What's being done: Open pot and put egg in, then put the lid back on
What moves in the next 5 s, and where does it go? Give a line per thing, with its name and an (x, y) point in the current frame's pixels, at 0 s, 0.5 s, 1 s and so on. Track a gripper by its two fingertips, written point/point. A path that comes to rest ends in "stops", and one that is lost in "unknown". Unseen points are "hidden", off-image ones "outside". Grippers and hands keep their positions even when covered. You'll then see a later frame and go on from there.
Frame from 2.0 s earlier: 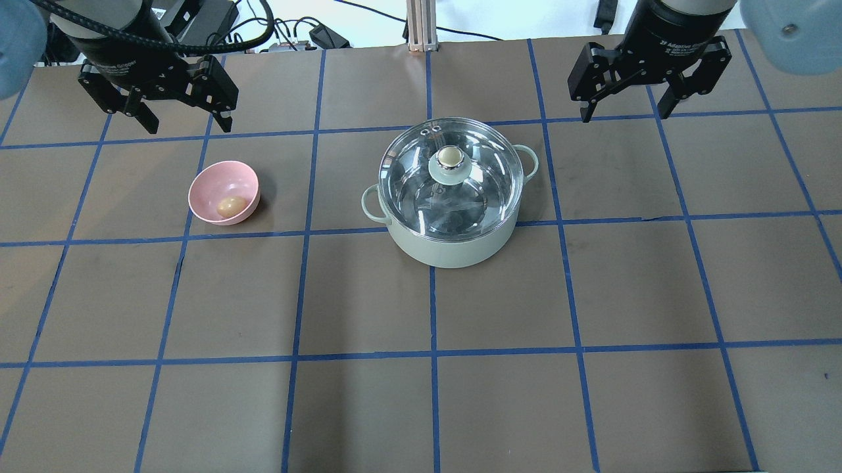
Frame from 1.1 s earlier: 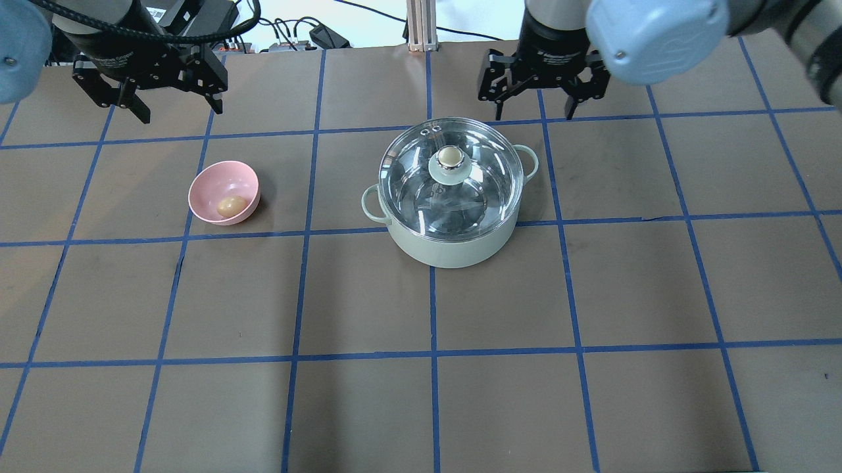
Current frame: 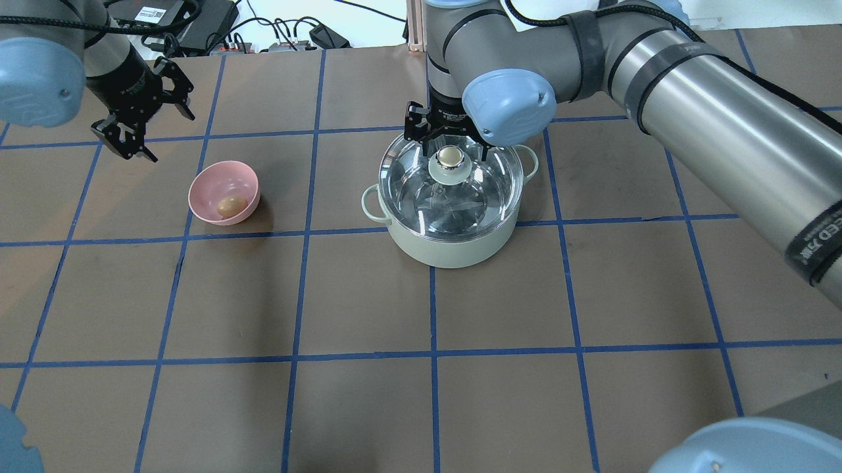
glass pot lid with knob: (451, 177) (452, 175) (456, 164) (602, 135) (735, 116) (747, 122) (745, 126) (743, 131) stops
brown egg: (230, 205) (230, 205) (230, 205) (230, 205) (230, 205) (230, 205) (230, 205) (230, 205) (233, 202) (231, 198) (220, 173)
robot's left gripper: (153, 157)/(188, 118) (181, 180)/(205, 150) (196, 193)/(219, 164) (205, 202)/(227, 174) (211, 205)/(232, 179) (212, 208)/(233, 182) (216, 212)/(237, 186) (217, 213)/(238, 188) (223, 213)/(239, 194) (222, 207)/(235, 191) (207, 182)/(220, 164)
robot's right gripper: (424, 151)/(477, 157) (424, 160)/(463, 165) (434, 144)/(464, 148) (564, 101)/(598, 104) (711, 98)/(749, 99) (727, 107)/(765, 107) (727, 109)/(764, 109) (723, 112)/(761, 112) stops

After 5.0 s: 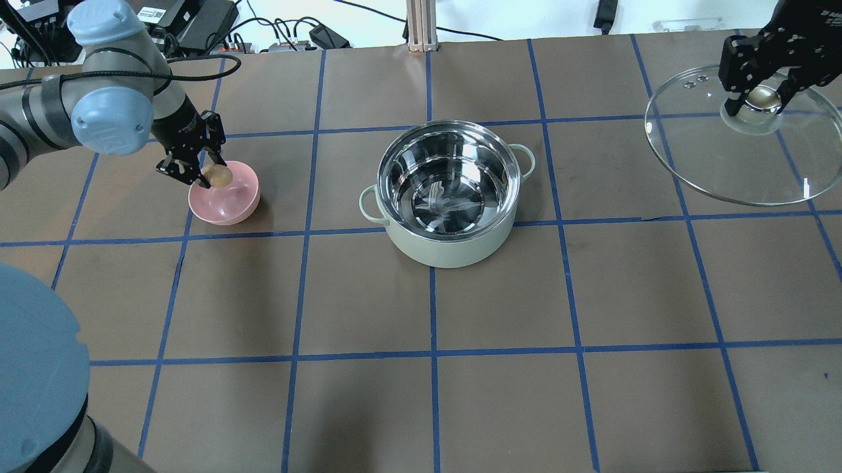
glass pot lid with knob: (745, 134) (751, 142) (754, 142) (753, 141) (753, 141) (750, 140) (715, 137) (621, 131) (522, 135) (465, 152) (452, 170)
brown egg: (217, 175) (253, 150) (357, 161) (427, 178) (451, 200) (453, 200) (451, 192) stops
robot's left gripper: (207, 185)/(221, 167) (248, 161)/(259, 139) (348, 175)/(355, 151) (426, 192)/(428, 168) (448, 199)/(451, 174) (419, 185)/(438, 138) (316, 149)/(353, 110) (227, 134)/(281, 107) (182, 127)/(245, 105) (180, 147)/(246, 133) (182, 149)/(247, 150)
robot's right gripper: (725, 118)/(762, 117) (732, 125)/(770, 124) (738, 125)/(777, 123) (735, 124)/(774, 122) (735, 124)/(773, 123) (735, 124)/(773, 123) (705, 119)/(744, 120) (606, 109)/(643, 112) (502, 109)/(535, 112) (443, 134)/(472, 138) (435, 151)/(463, 156)

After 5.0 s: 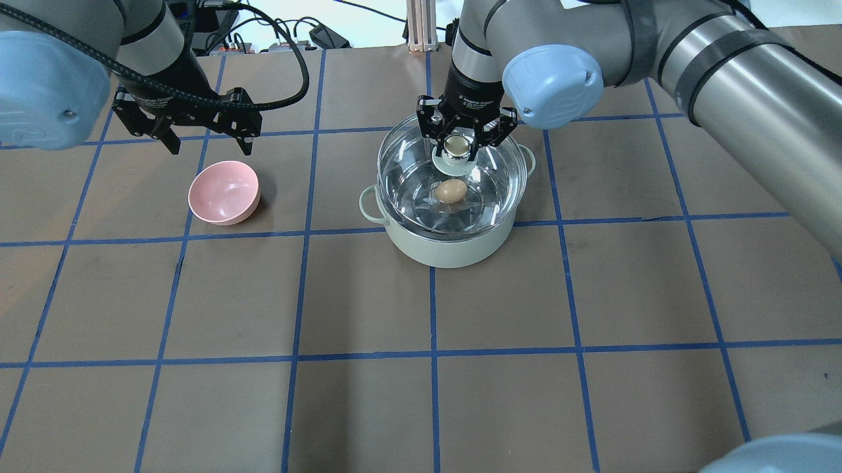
brown egg: (451, 192) (454, 199) (451, 195) (452, 191) (460, 203) (471, 222) stops
robot's left gripper: (181, 149)/(247, 150) (183, 147)/(246, 151) (168, 146)/(229, 153) (174, 154)/(239, 146) (180, 157)/(245, 150) (177, 167)/(243, 162) (178, 162)/(246, 159) (151, 148)/(217, 141) (141, 147)/(207, 137) (163, 149)/(225, 137) (162, 149)/(224, 136)
robot's right gripper: (435, 151)/(464, 156) (427, 150)/(455, 156) (429, 153)/(457, 159) (431, 160)/(459, 166) (436, 160)/(464, 165) (430, 154)/(470, 162) (435, 137)/(489, 143) (531, 106)/(595, 98) (591, 95)/(660, 86) (565, 100)/(635, 91) (561, 103)/(630, 94)

